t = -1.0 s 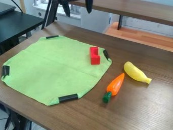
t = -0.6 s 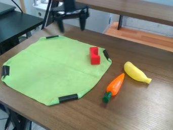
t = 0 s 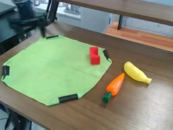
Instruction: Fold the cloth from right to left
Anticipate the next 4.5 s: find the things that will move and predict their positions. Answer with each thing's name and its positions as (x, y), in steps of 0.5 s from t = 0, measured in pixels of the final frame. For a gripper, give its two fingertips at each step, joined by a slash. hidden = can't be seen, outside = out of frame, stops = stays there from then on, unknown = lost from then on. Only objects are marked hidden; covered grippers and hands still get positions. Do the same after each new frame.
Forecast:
green cloth: (55, 69) (55, 69) (55, 69) (55, 69) (56, 69) (64, 68) (70, 64) (76, 61) (81, 63) (82, 64)
black robot gripper: (23, 42)/(44, 37) (4, 57)/(25, 55) (1, 69)/(20, 66) (1, 76)/(16, 73) (6, 75)/(14, 74) (28, 57)/(34, 56) (55, 52)/(60, 50) (81, 46)/(86, 44) (96, 51)/(101, 49) (103, 54)/(114, 50)

